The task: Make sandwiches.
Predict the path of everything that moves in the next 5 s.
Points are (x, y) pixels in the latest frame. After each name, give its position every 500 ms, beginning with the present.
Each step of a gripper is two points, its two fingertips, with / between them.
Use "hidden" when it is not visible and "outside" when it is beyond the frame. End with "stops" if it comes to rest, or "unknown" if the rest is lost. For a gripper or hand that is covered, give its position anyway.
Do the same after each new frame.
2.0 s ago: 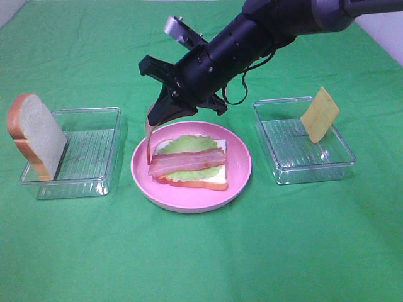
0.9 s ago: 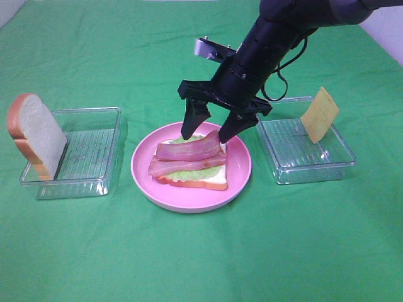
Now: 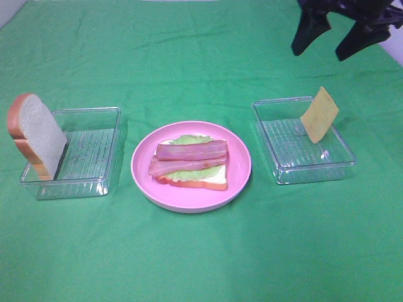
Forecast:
yellow cheese slice: (319, 115) (319, 115) (319, 115) (319, 115) (319, 115) (320, 113) (321, 79) (300, 65) (210, 100) (173, 123) (171, 125)
right gripper: (296, 54)/(340, 60) (343, 58)/(387, 66) (321, 86)/(359, 94) (318, 96)/(346, 103) (318, 104)/(340, 109) (325, 108)/(328, 110) (326, 74)/(328, 77) (301, 59)/(304, 62) (211, 92)/(214, 97) (173, 117)/(176, 122) (172, 121)/(175, 125)

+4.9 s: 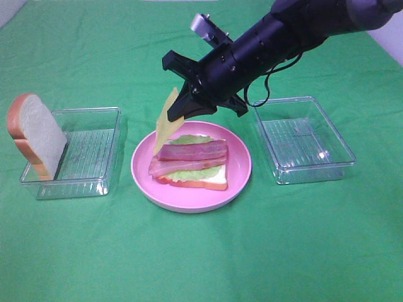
yellow cheese slice: (168, 120) (178, 140) (191, 152) stops
right gripper: (168, 116)/(171, 121) (181, 134)/(184, 138) (189, 144)/(213, 149) (202, 128)/(242, 128) (270, 143)/(290, 151) (376, 252)/(380, 260) outside outside outside outside outside

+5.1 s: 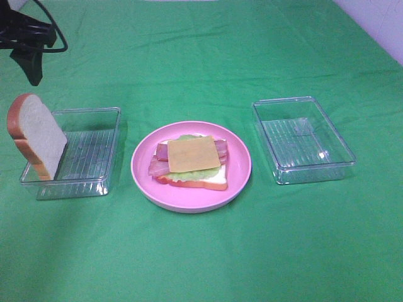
white bread slice: (37, 136) (37, 136) (38, 136) (68, 104) (118, 66) (179, 109) (197, 142) (196, 142) (192, 146) (189, 150) (188, 152)
left gripper: (35, 85)/(0, 85) (33, 105)/(5, 104) (31, 125)/(11, 123) (57, 99)/(42, 101) (103, 63)/(91, 70) (164, 109)/(153, 118) (186, 138)/(174, 148) (184, 134)/(170, 147) (128, 125)/(101, 136) (72, 116)/(32, 125) outside

